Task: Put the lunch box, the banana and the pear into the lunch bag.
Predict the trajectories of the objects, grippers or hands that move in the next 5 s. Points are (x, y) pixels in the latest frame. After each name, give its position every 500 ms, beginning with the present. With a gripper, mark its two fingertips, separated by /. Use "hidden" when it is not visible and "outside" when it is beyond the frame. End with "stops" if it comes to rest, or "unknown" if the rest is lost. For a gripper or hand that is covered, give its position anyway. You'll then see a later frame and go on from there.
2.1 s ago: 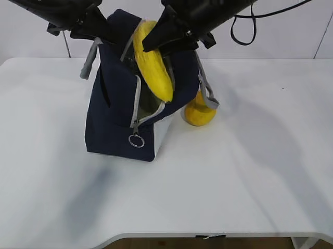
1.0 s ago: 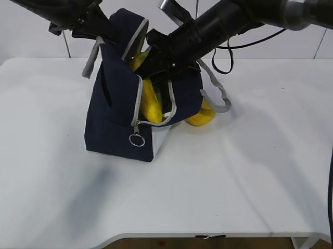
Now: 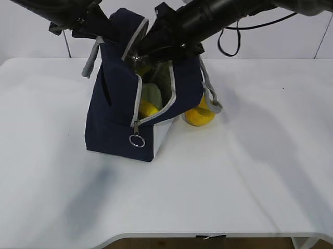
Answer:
navy lunch bag: (139, 90) (139, 90) (126, 86) (123, 86) (119, 86) (116, 86) (112, 86) (108, 86) (102, 87) (95, 87) (95, 87)
yellow banana: (139, 92) (139, 92) (130, 89) (127, 89) (125, 88) (124, 88) (122, 88) (119, 88) (114, 88) (108, 87) (108, 87)
pale green lunch box: (148, 103) (148, 103) (138, 98) (135, 96) hidden hidden hidden hidden hidden hidden hidden
robot's left gripper: (126, 37)/(126, 37) (125, 37)/(126, 37) (102, 36)/(102, 35) (94, 35)/(94, 34) (87, 35)/(87, 35) (83, 35)/(83, 35) (82, 36)/(82, 36) (72, 37)/(72, 37) (63, 38)/(63, 38) (55, 38)/(56, 38) (56, 38)/(56, 38)
robot's right gripper: (142, 49)/(153, 56) (203, 40)/(214, 44) (226, 33)/(237, 38) (221, 25)/(230, 29) (241, 17)/(249, 24) (233, 20)/(239, 27) (230, 52)/(236, 55) (232, 63)/(237, 61) (223, 78)/(227, 72) (213, 87)/(216, 79) (202, 89)/(206, 82)

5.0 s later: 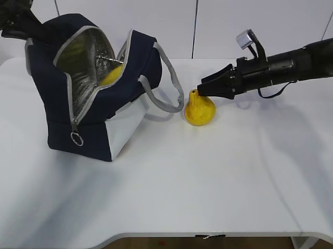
yellow pear: (200, 108) (197, 110) (195, 111) (195, 111) (195, 110) (196, 109) (201, 105) (201, 90) (184, 68) (167, 45) (149, 37)
robot's left gripper: (56, 38)/(56, 38) (56, 38)/(56, 38) (56, 39)/(56, 38) (56, 38)/(56, 38) (56, 38)/(56, 38) (56, 38)/(56, 38) (56, 38)/(56, 38) (58, 39)/(58, 39) (58, 39)/(58, 39) (62, 37)/(62, 36) (77, 36)/(77, 36)
robot's right gripper: (201, 89)/(205, 82) (189, 97)/(193, 90) (187, 99)/(191, 92) (188, 97)/(190, 93) (188, 96)/(191, 92) (190, 93)/(193, 91) (195, 89)/(197, 87) (200, 71)/(202, 69) (202, 39)/(204, 37) (165, 17)/(168, 15) (133, 7)/(136, 5)

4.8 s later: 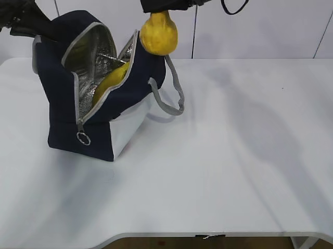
navy lunch bag: (98, 86) (104, 86) (108, 87) stops
yellow pear: (159, 34) (139, 41) (123, 50) (119, 65) (121, 70) (123, 77) (125, 86) (129, 91) (129, 91) (130, 91) (132, 92)
robot's left gripper: (66, 35)/(66, 35) (87, 38)/(87, 38) (90, 38)/(90, 38) (90, 38)/(90, 38) (90, 38)/(90, 38) (90, 38)/(90, 38) (90, 38)/(90, 38) (90, 38)/(90, 38) (91, 37)/(91, 37) (91, 37)/(91, 37) (93, 34)/(93, 34)
robot's right gripper: (146, 4)/(150, 3) (118, 10)/(121, 8) (103, 20)/(107, 18) (103, 37)/(106, 35) (104, 37)/(108, 35) (108, 56)/(112, 54) (110, 63)/(115, 60) (103, 56)/(112, 55) (125, 40)/(137, 43) (168, 40)/(183, 47) (173, 44)/(188, 53)

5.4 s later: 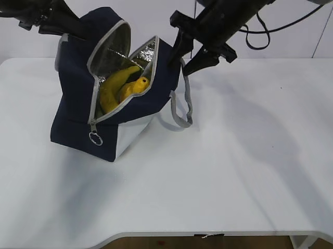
navy lunch bag: (112, 87) (113, 88) (115, 88) (133, 89) (162, 85) (186, 93) (213, 101) (213, 105) (210, 110) (207, 115) (207, 115)
yellow banana: (114, 89) (114, 89) (115, 89) (133, 91) (160, 87) (180, 94) (206, 103) hidden hidden hidden hidden
yellow pear: (133, 92) (137, 92) (140, 92) (150, 93) (164, 90) (183, 100) (207, 106) (209, 107) stops
robot's left gripper: (94, 33)/(95, 33) (95, 33)/(95, 33) (95, 34)/(95, 34) (124, 39)/(124, 38) (154, 44)/(154, 44) (178, 52)/(178, 52) (205, 59)/(205, 59) (208, 59)/(208, 59) (208, 67)/(208, 67) (200, 66)/(216, 67) (177, 5)/(194, 1)
robot's right gripper: (169, 60)/(185, 69) (167, 78)/(179, 84) (170, 88)/(171, 88) (180, 77)/(180, 77) (202, 50)/(202, 51) (222, 57)/(222, 57) (247, 55)/(247, 55) (251, 69)/(251, 69) (248, 75)/(249, 75) (239, 72)/(254, 70) (222, 30)/(239, 30)

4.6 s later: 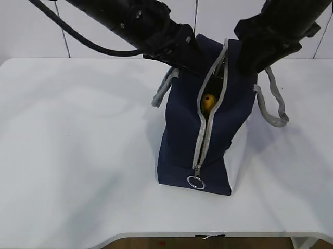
robot's left gripper: (199, 65)/(215, 67) outside outside outside outside outside outside outside outside outside outside
robot's right gripper: (238, 68)/(253, 66) (218, 22)/(236, 23) outside outside outside outside outside outside (297, 100)/(316, 87) (275, 111)/(292, 96) (239, 149)/(252, 137)

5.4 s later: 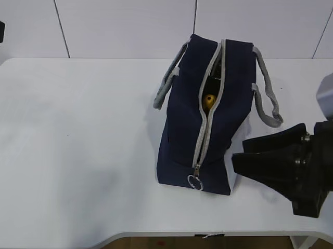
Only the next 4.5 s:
robot's left gripper: outside/(2, 24) outside/(2, 9) outside/(3, 10) outside/(1, 11) stops
robot's right gripper: (230, 161)/(241, 147) (216, 200)/(225, 183) (207, 209)/(215, 192) (201, 205)/(208, 188) (198, 200)/(204, 184) (199, 195)/(204, 181) (195, 193)/(200, 181) (193, 186)/(195, 181) (194, 186)/(194, 185) (194, 186)/(194, 185)

